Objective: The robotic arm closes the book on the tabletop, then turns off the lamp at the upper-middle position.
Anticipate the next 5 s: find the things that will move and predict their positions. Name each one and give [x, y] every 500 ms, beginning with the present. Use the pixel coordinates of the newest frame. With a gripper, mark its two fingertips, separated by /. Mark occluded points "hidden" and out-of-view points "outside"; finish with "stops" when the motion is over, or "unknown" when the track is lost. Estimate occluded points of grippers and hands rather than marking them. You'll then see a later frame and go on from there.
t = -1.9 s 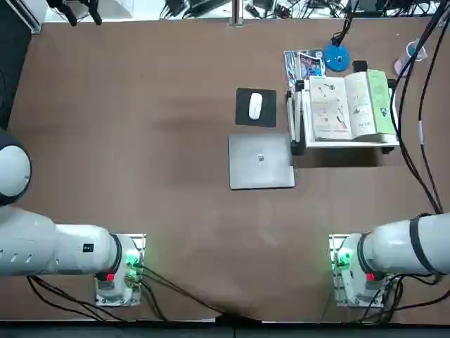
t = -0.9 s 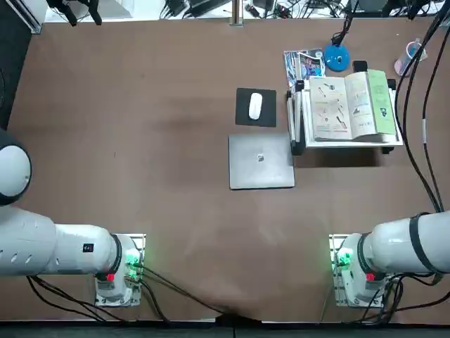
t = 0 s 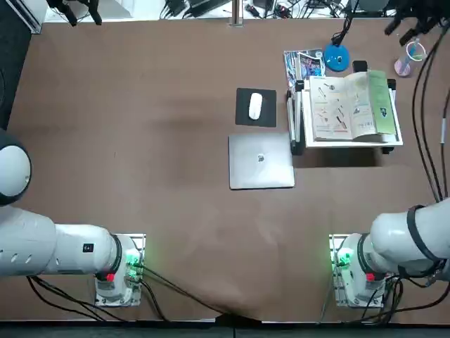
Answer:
green paperback book: [352, 106] [352, 106] [352, 106] [351, 107] [350, 107] [350, 106] [350, 105] [349, 103] [346, 100] [341, 99] [336, 99]
right gripper: [387, 34]/[401, 44] [392, 59]/[401, 73] [385, 73]/[390, 87] [382, 77]/[386, 90] [380, 79]/[383, 92] [379, 78]/[382, 91] [376, 76]/[379, 86] [372, 70]/[375, 79] [366, 66]/[370, 72] [356, 64]/[362, 68] [345, 65]/[350, 66]

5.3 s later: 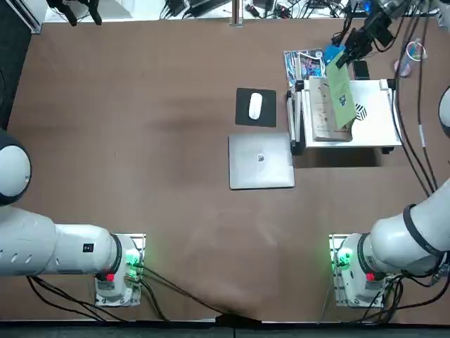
right gripper: [337, 66]/[343, 66] [332, 68]/[338, 68] [326, 70]/[333, 70] [321, 72]/[328, 72] [326, 61]/[332, 60] [324, 56]/[330, 56] [331, 56]/[336, 55] [334, 57]/[340, 57] stops

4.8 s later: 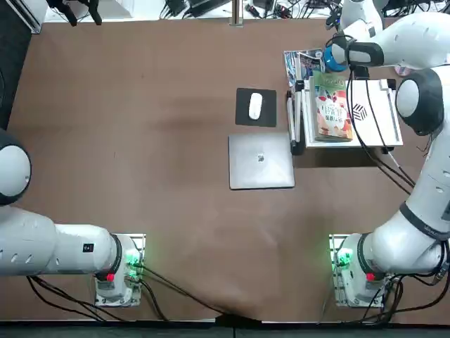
right gripper: [335, 56]/[340, 56] [335, 58]/[340, 57] [335, 59]/[340, 58] [335, 60]/[340, 59] [334, 60]/[340, 59] [328, 51]/[334, 50] [329, 29]/[336, 28] outside outside outside [359, 8]/[386, 9]

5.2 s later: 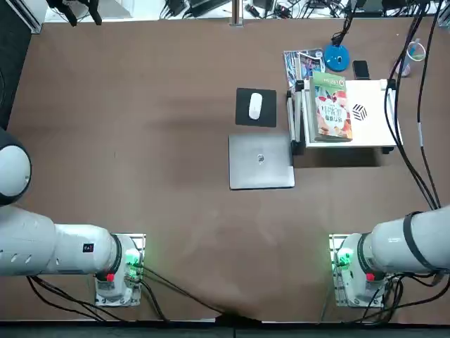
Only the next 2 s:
right gripper: [359, 8]/[386, 9] [365, 11]/[391, 12] [373, 15]/[399, 17] [378, 18]/[405, 18] [381, 18]/[408, 19]

